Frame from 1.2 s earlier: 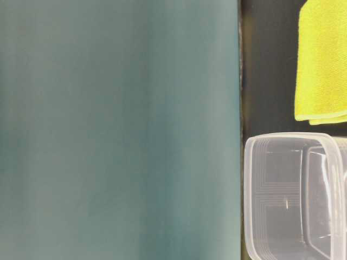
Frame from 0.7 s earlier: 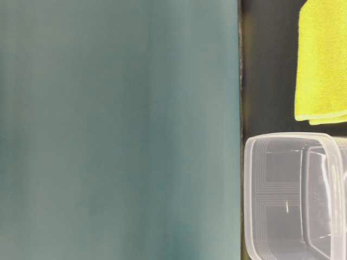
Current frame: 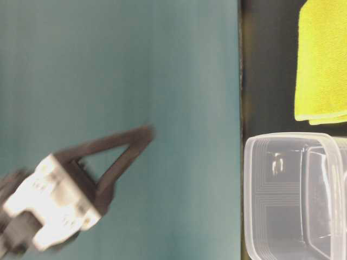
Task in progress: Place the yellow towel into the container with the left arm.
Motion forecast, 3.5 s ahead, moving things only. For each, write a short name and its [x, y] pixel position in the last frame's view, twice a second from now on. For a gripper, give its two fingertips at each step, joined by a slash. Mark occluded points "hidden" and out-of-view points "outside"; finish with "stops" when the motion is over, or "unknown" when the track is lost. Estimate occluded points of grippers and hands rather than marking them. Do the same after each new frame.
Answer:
yellow towel: [325, 61] [325, 61] [325, 61] [320, 58] [260, 97] [201, 180] [242, 207] [258, 205]
robot gripper: [151, 128]/[153, 133] [250, 48]/[250, 54] [332, 35]/[332, 40] [328, 39]/[328, 45] [247, 91]/[247, 96] [187, 188]/[187, 193] [230, 221]/[230, 227] [245, 218]/[246, 224]

